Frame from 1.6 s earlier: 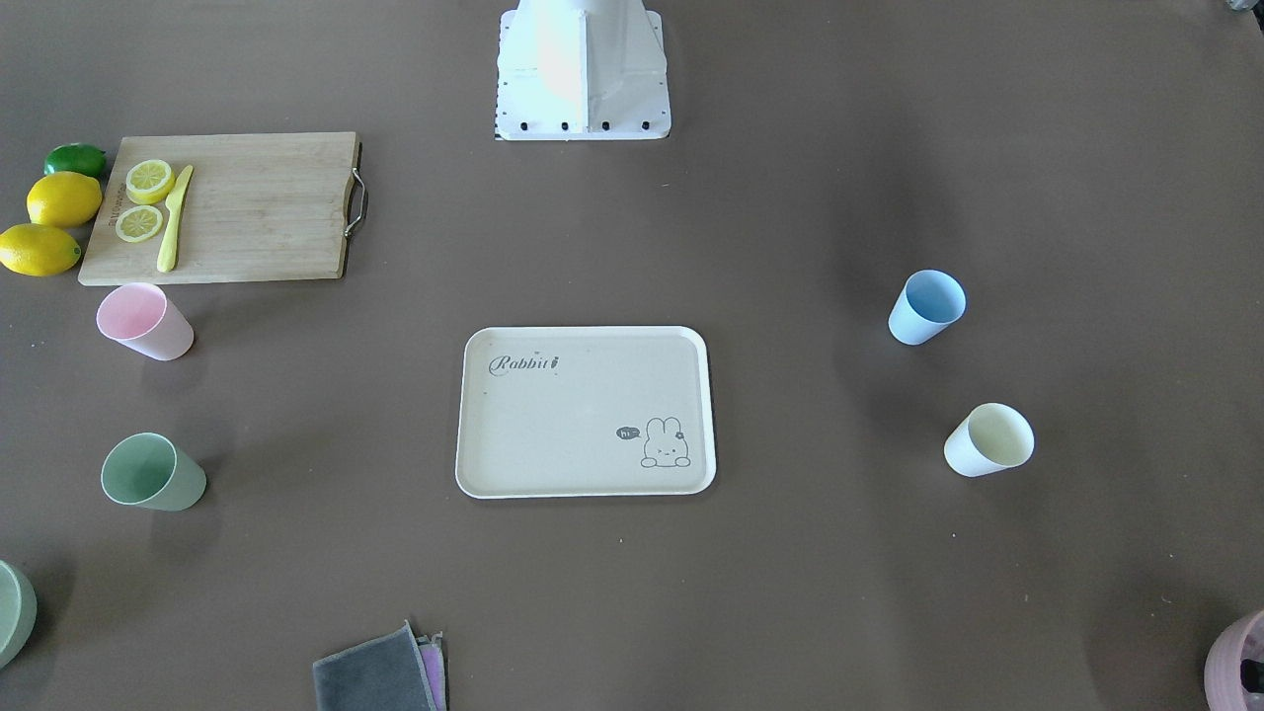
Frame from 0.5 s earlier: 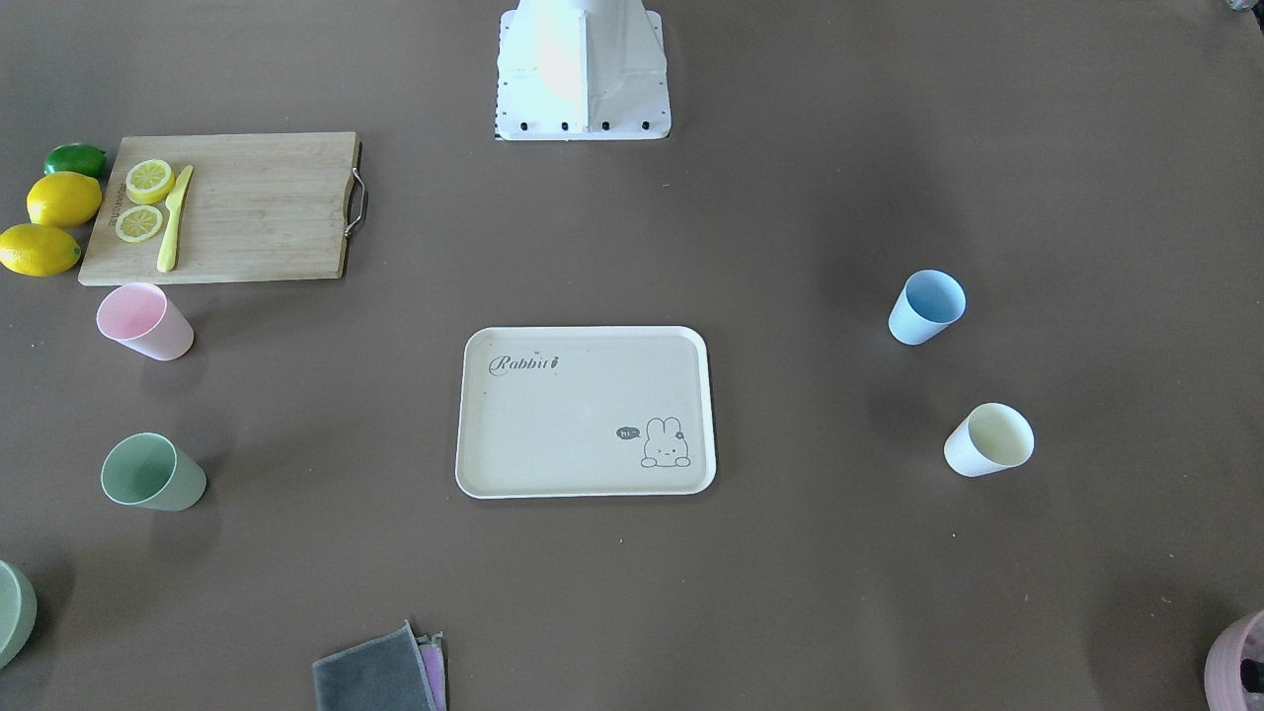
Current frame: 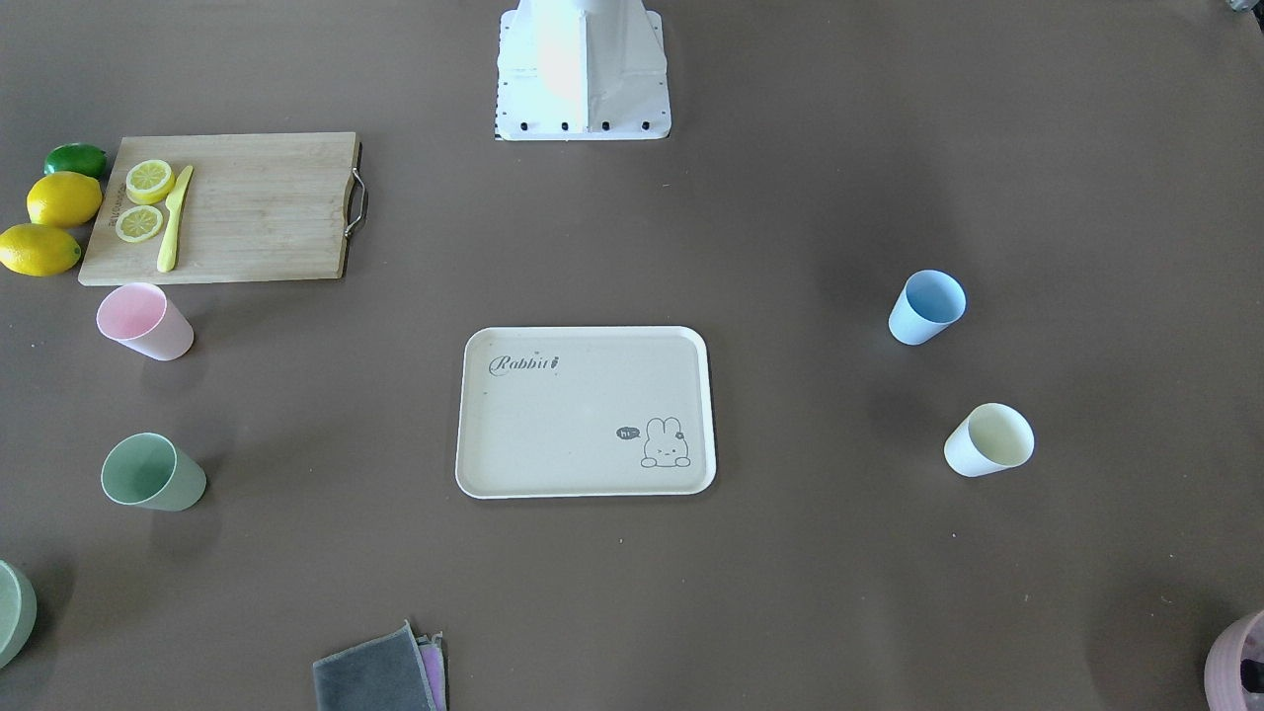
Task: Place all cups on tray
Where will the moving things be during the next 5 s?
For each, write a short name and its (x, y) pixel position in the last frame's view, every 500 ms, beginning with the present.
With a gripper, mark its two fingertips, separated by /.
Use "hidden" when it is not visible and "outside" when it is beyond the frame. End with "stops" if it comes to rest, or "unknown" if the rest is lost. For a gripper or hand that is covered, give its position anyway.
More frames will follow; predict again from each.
cream cup: (989, 438) (989, 438) (989, 438) (989, 438) (989, 438) (979, 434) (909, 430) (788, 428) (675, 426) stops
robot's left gripper: outside outside outside/(1198, 349) (1116, 441)/(1048, 423) (1059, 446)/(1002, 430) (1004, 440)/(996, 438) (901, 438)/(899, 438) (743, 422)/(741, 422) (710, 424)/(708, 424) (703, 417)/(692, 415) (794, 410)/(731, 399)
robot's right gripper: outside outside outside (22, 368)/outside stops

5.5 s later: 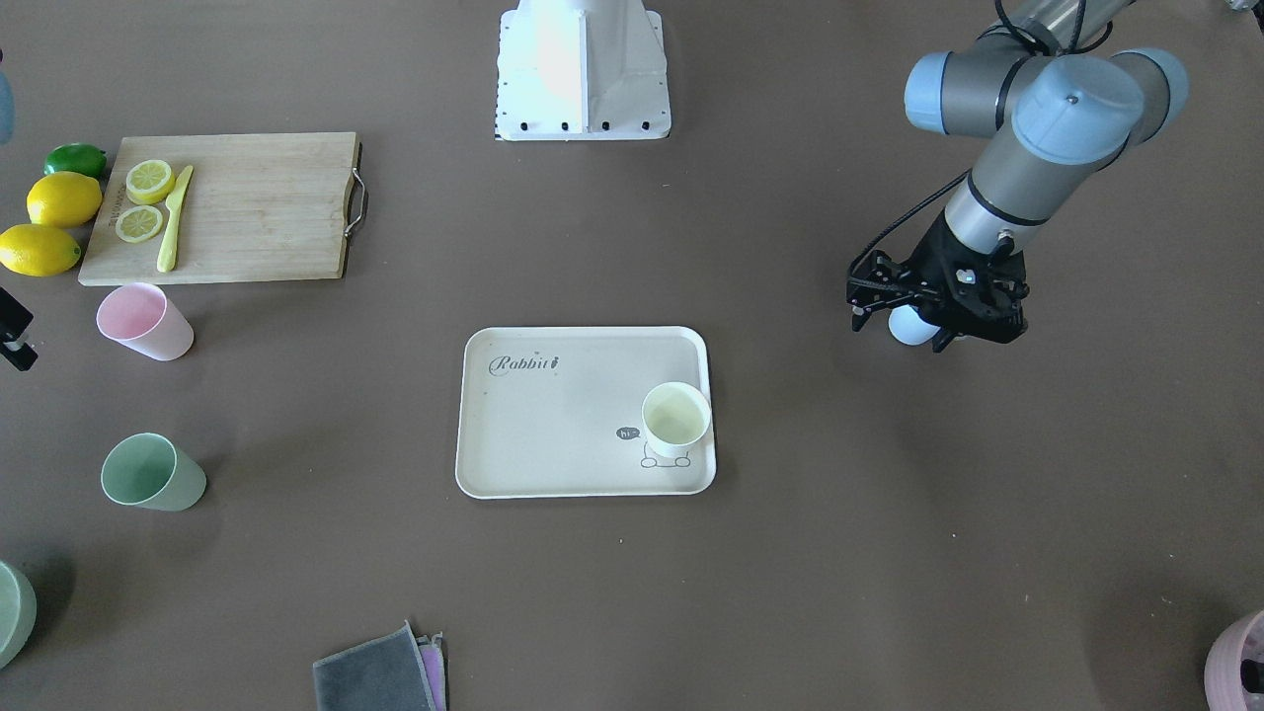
blue cup: (926, 306) (926, 306) (926, 306) (926, 306) (901, 308) (875, 309) (807, 322) (699, 345) (657, 356) stops
robot's left gripper: (925, 351)/(851, 331) (1003, 314)/(933, 291) (1013, 315)/(949, 295) (989, 318)/(947, 304) (952, 321)/(945, 318) (921, 327)/(920, 326) (803, 309)/(802, 309) (703, 336)/(701, 336) (685, 366)/(677, 364) (731, 359)/(670, 344) (960, 359)/(873, 338)
robot's right gripper: (27, 365)/outside (28, 366)/outside (30, 366)/outside (32, 365)/outside (33, 365)/outside (33, 364)/outside (34, 364)/outside (35, 365)/outside (38, 367)/outside (41, 367)/outside (73, 397)/outside

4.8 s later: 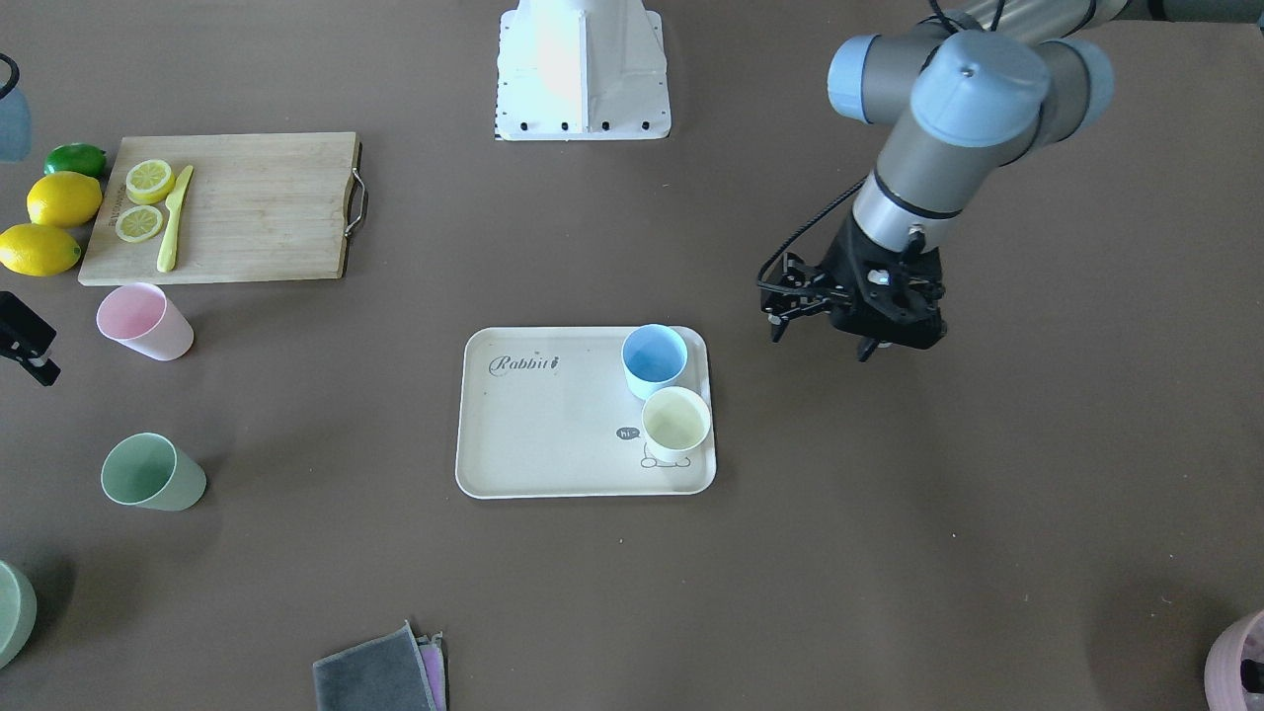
green cup: (152, 472) (152, 472) (152, 472) (169, 471) (235, 467) (311, 462) (431, 444) (480, 432) stops
robot's left gripper: (842, 355)/(765, 336) (1164, 365)/(1068, 338) outside/(1211, 324) outside/(1212, 324) outside/(1205, 325) outside/(1197, 326) outside/(1192, 326) outside/(1190, 326) (1257, 358)/(1184, 326) stops
robot's right gripper: (51, 379)/outside (119, 416)/(36, 421) (147, 456)/(61, 463) (146, 463)/(89, 468) (151, 467)/(146, 467) (289, 462)/(285, 462) (436, 427)/(433, 427) (466, 424)/(442, 423) (416, 416)/(341, 418) (183, 350)/(97, 365) (98, 308)/(16, 325)

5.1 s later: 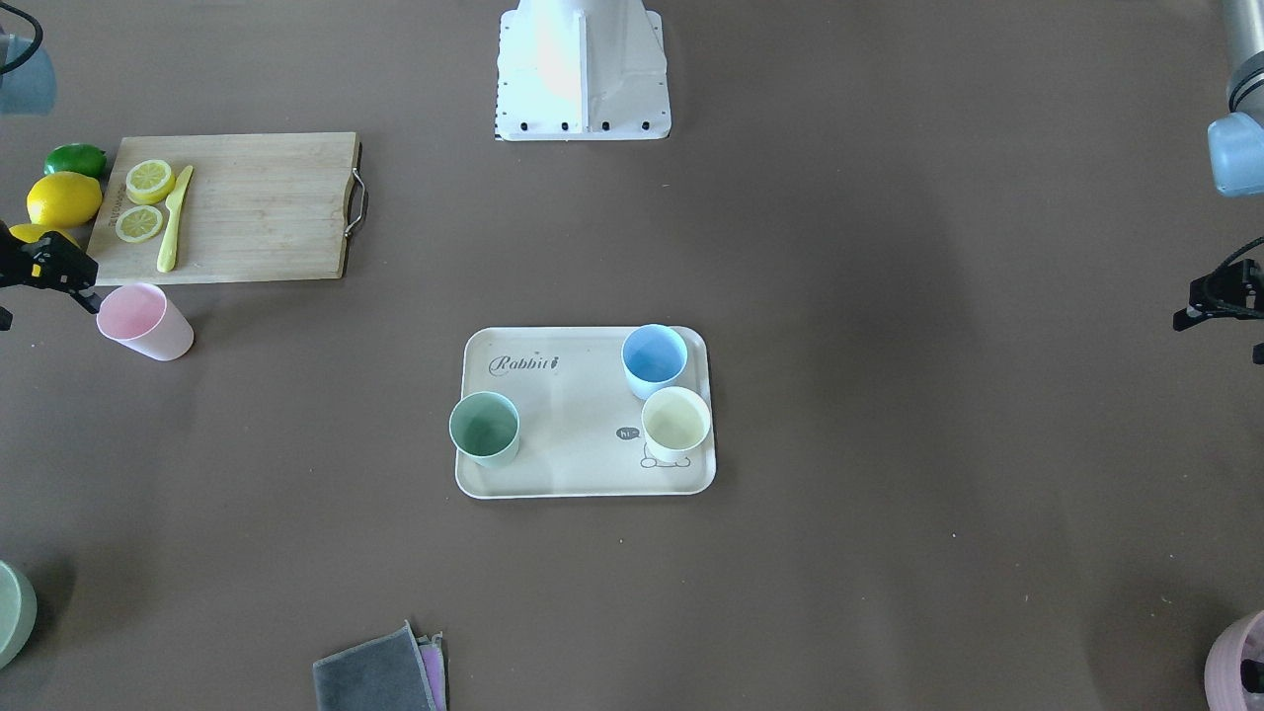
pink cup: (144, 322) (150, 320) (152, 320) (164, 321) (185, 322) (207, 324) (338, 332) (497, 342) (516, 347) stops
robot's left gripper: (1251, 357)/(1178, 325) (1251, 357)/(1178, 325) (1251, 357)/(1178, 325) (1251, 357)/(1178, 325) (1249, 358)/(1175, 326) (1244, 358)/(1172, 326) (1242, 358)/(1170, 326) (1241, 358)/(1169, 326) (1241, 357)/(1169, 326) (1252, 356)/(1179, 326) outside
robot's right gripper: (95, 309)/(13, 325) (106, 332)/(37, 344) (130, 324)/(64, 337) (134, 321)/(73, 333) (146, 325)/(110, 332) (165, 327)/(162, 328) (367, 331)/(364, 331) (482, 338)/(479, 338) (514, 344)/(474, 343) (462, 360)/(382, 357) (109, 350)/outside

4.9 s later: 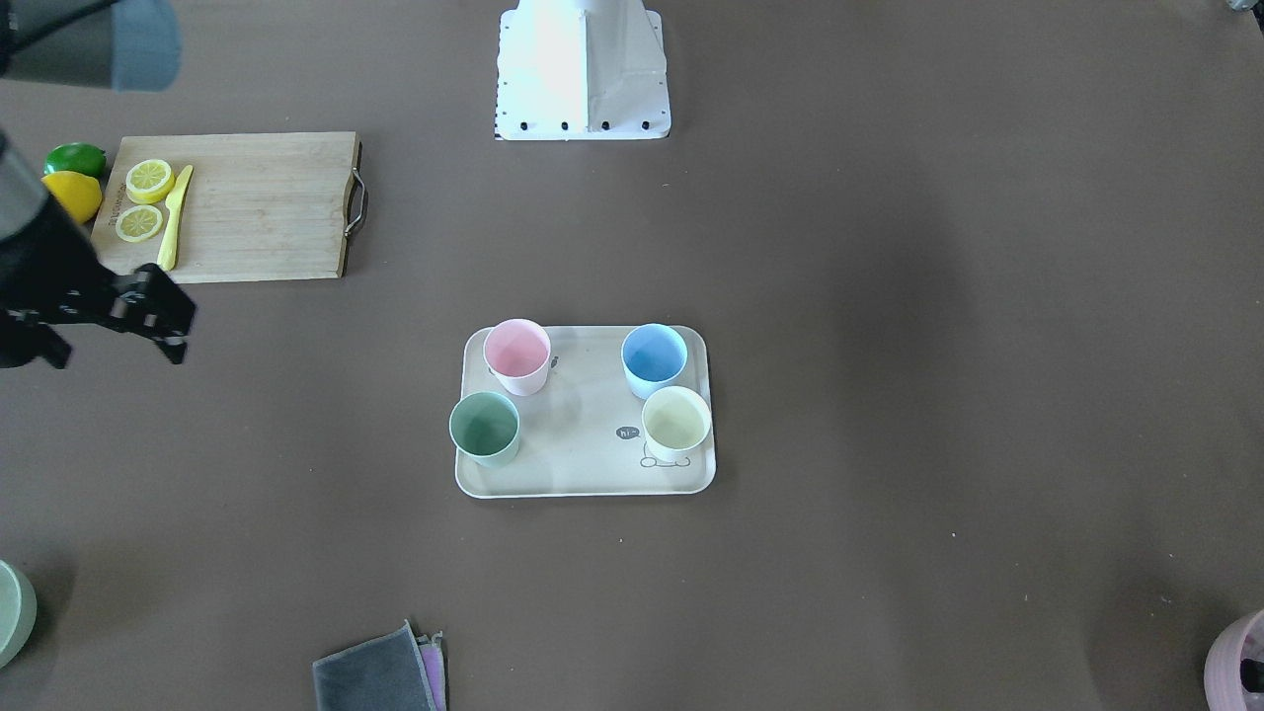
robot's right gripper: (174, 353)/(66, 359) outside outside outside outside outside outside stops

